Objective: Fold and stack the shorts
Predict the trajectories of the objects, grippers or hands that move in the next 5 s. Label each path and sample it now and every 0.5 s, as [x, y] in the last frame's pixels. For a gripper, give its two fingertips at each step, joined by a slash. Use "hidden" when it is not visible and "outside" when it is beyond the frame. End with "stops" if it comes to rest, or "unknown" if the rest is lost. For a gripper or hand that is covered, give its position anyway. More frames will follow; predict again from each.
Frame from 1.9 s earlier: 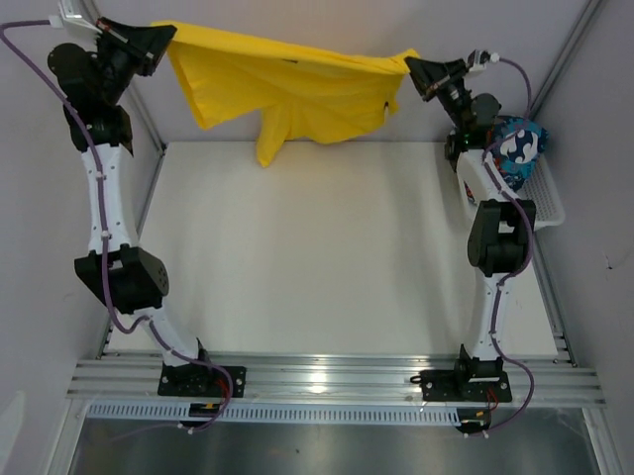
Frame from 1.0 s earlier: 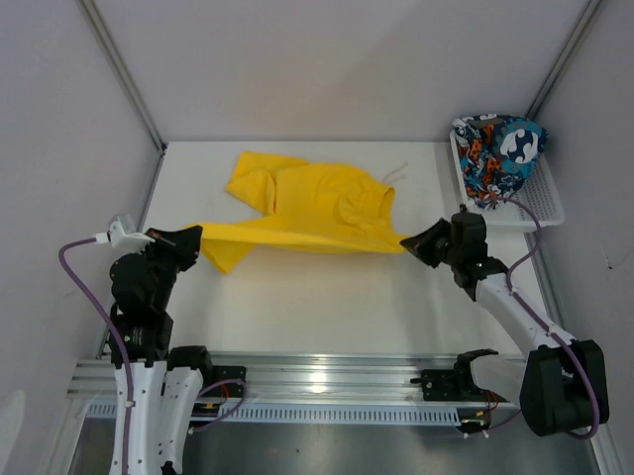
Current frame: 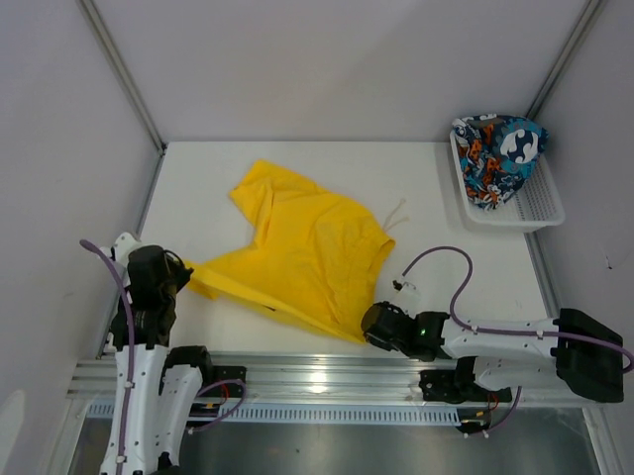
yellow shorts: [301, 253] [314, 247] [336, 244] [334, 248] [333, 253] [332, 254] [332, 254] [332, 254] [332, 255] [330, 257] [327, 261]
robot's left gripper: [179, 264]/[179, 264] [200, 267]/[200, 267] [236, 276]/[236, 276] [247, 279]/[247, 279] [263, 287]/[263, 287] [270, 295]/[270, 295] [272, 300]/[272, 300] stops
robot's right gripper: [368, 333]/[368, 333] [402, 294]/[402, 294] [422, 278]/[445, 294] [334, 210]/[359, 208] [279, 198]/[296, 192] [262, 203]/[277, 197] [268, 196]/[283, 189] [268, 198]/[280, 193] [278, 204]/[280, 203] [276, 208]/[276, 208] [248, 227]/[248, 227]

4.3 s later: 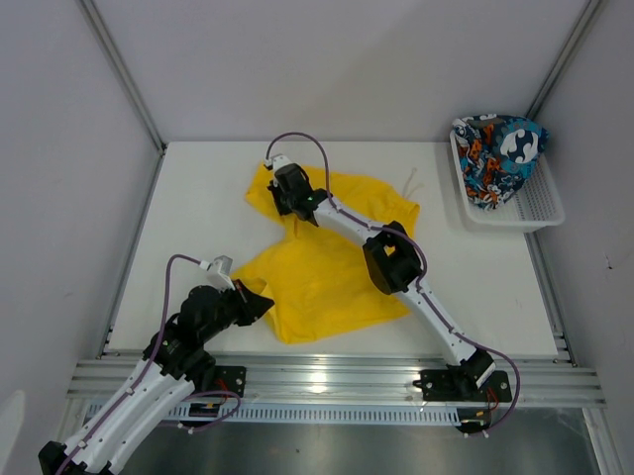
yellow shorts: [331, 255] [329, 260] [323, 263] [323, 262] [323, 262] [322, 262] [322, 262] [325, 255] [330, 243] stops
robot's left gripper: [272, 301]/[272, 301] [271, 302]/[271, 302] [270, 302]/[270, 302] [270, 302]/[270, 302] [269, 303]/[269, 303] [269, 303]/[269, 303] [269, 303]/[269, 303] [268, 301]/[268, 301] [268, 299]/[268, 299] [267, 295]/[267, 295] [251, 298]/[275, 289]
robot's right gripper: [279, 205]/[279, 205] [254, 215]/[254, 215] [243, 262]/[246, 256] [247, 230]/[254, 221] [251, 224]/[262, 216] [242, 266]/[251, 256] [262, 223]/[273, 218] [283, 206]/[297, 203] [307, 176]/[319, 183] [317, 164]/[328, 172] [304, 173]/[317, 177]

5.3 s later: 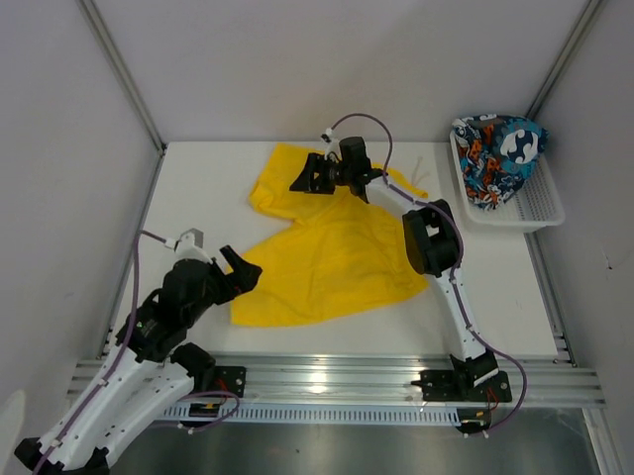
robot's left gripper: [230, 280]/[259, 268] [222, 222]/[245, 203] [241, 213]/[257, 198] [239, 214]/[247, 195] [239, 215]/[244, 199] [249, 205]/[250, 200] [249, 204]/[249, 204] [231, 205]/[231, 205] [229, 211]/[236, 192] [246, 215]/[251, 205] [243, 212]/[243, 212]
robot's right gripper: [291, 190]/[304, 192] [289, 220]/[302, 221] stops

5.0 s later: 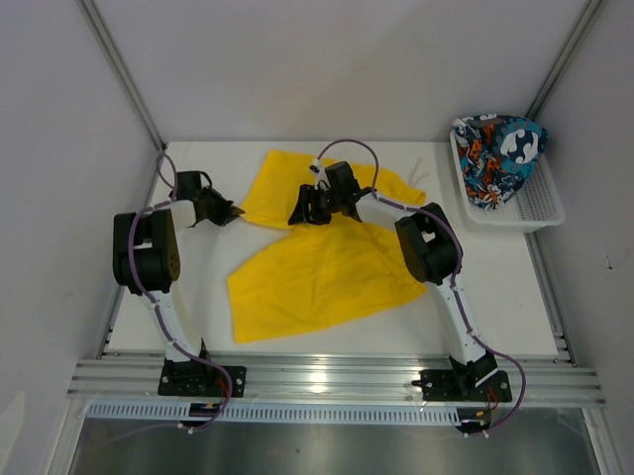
yellow shorts: [325, 248] [324, 250] [324, 250] [324, 250] [324, 250] [322, 248] [321, 241] [320, 233] [320, 224] stops
robot's left gripper: [242, 213]/[242, 213] [231, 223]/[239, 209] [222, 221]/[241, 198] [232, 283]/[250, 261] [235, 307]/[255, 283] [237, 316]/[257, 293] [240, 317]/[261, 293] [240, 283]/[259, 260] [228, 289]/[248, 267] [239, 317]/[258, 295] [248, 305]/[258, 291]
robot's right gripper: [291, 223]/[303, 224] [292, 222]/[305, 223] [309, 208]/[334, 213] [412, 233]/[438, 254] [418, 278]/[440, 299] [419, 275]/[422, 278] [413, 268]/[414, 270] [408, 253]/[409, 254] [411, 248]/[412, 249] stops

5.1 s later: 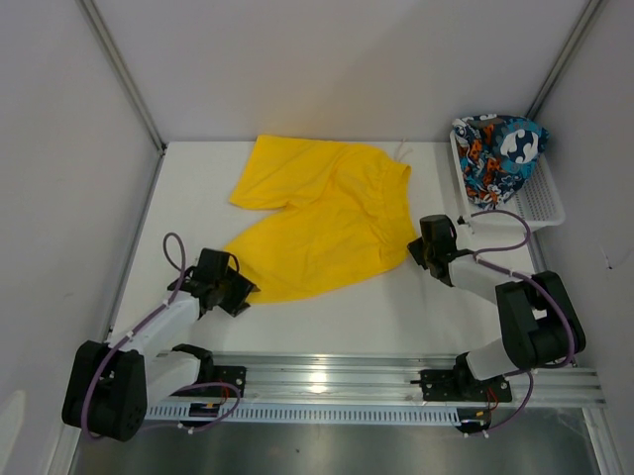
yellow shorts: [320, 219] [321, 219] [324, 219] [326, 219] [327, 219] [325, 215] [318, 201] [311, 187] [318, 172] [320, 162] [322, 164]
robot's left gripper: [248, 304]/[256, 290] [245, 300]/[253, 283] [233, 302]/[239, 283] [237, 289]/[239, 284] [228, 294]/[228, 294] [208, 254]/[208, 254] [211, 183]/[211, 183] [221, 137]/[221, 137] [244, 108]/[244, 108] [243, 104]/[243, 104] [245, 125]/[246, 123]
robot's right gripper: [411, 245]/[412, 247] [411, 247]/[412, 249] [416, 250]/[416, 251] [416, 250]/[417, 251] [416, 255]/[417, 257] [416, 266]/[417, 267] [419, 232]/[419, 234] [421, 206]/[421, 207] [423, 182]/[424, 184] [420, 142]/[420, 144] [406, 126]/[407, 142]

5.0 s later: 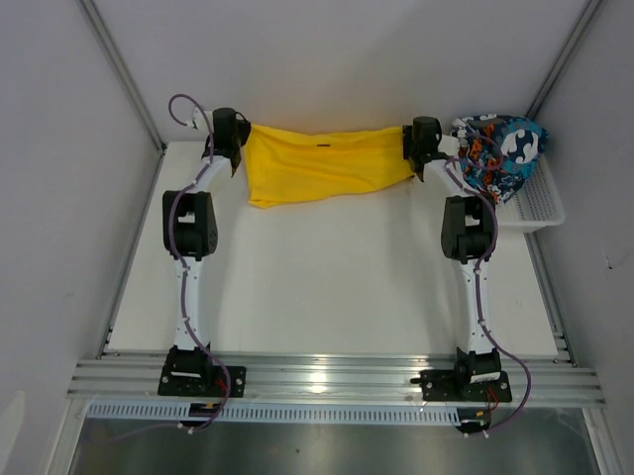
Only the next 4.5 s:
yellow shorts: [322, 164] [323, 163] [325, 163] [319, 166] [308, 176] [294, 200] [292, 205] [291, 204] [287, 202] [285, 201]
robot's left gripper: [245, 124]/[246, 123] [227, 130]/[236, 107] [224, 119]/[238, 94] [234, 131]/[251, 109] [250, 141]/[271, 123] [262, 182]/[286, 169] [303, 202]/[329, 201] [307, 231]/[335, 238] [300, 244]/[328, 252] [305, 246]/[333, 255]
robot's right gripper: [407, 128]/[407, 142] [407, 112]/[412, 133] [409, 104]/[419, 122] [397, 136]/[404, 153] [380, 167]/[389, 185] [347, 225]/[365, 242] [380, 231]/[398, 244] [367, 233]/[385, 242] [354, 232]/[374, 237] [352, 235]/[366, 239]

